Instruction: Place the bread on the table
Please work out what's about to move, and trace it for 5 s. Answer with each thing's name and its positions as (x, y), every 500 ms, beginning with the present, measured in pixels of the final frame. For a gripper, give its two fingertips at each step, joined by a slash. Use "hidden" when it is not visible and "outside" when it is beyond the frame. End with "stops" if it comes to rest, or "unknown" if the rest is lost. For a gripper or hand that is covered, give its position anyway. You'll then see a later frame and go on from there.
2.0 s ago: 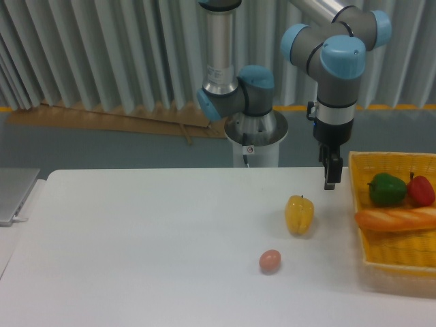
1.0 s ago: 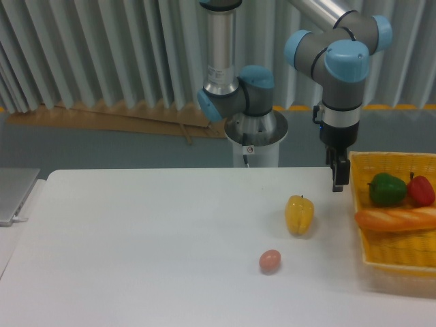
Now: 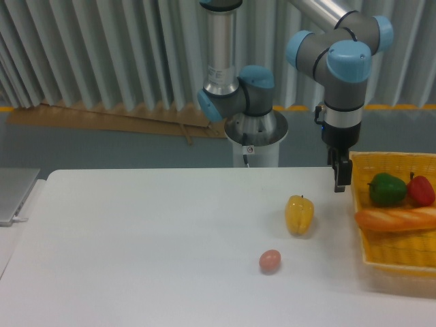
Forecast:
baguette bread: (407, 219) (407, 219) (407, 219) (407, 219) (407, 219) (407, 219) (408, 219) (408, 215) (408, 211) (401, 199) (376, 187)
gripper: (339, 191)/(332, 165) (357, 187)/(351, 161) (380, 202)/(374, 176) (397, 220)/(388, 193) (400, 236)/(390, 209) (387, 236)/(379, 209) (388, 230)/(384, 218) (389, 224)/(387, 219) (390, 221)/(388, 216) (383, 209)/(380, 204) (361, 195)/(358, 189)

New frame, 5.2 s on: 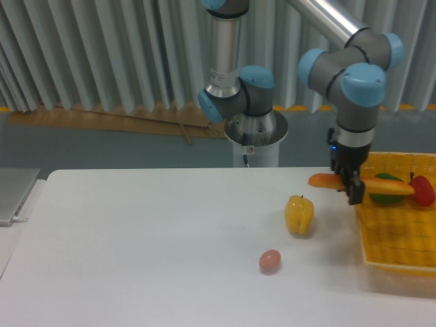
baguette bread: (361, 184) (327, 190) (301, 205) (275, 219) (249, 230) (224, 232) (203, 239) (198, 269) (191, 279) stops
gripper: (344, 197)/(340, 191) (311, 206)/(307, 200) (296, 224)/(292, 218) (265, 241)/(260, 235) (241, 251)/(237, 246) (202, 250)/(198, 245) (197, 251)/(193, 246) (211, 253)/(192, 234) (214, 244)/(198, 224) (218, 241)/(207, 217) (224, 232)/(213, 206)

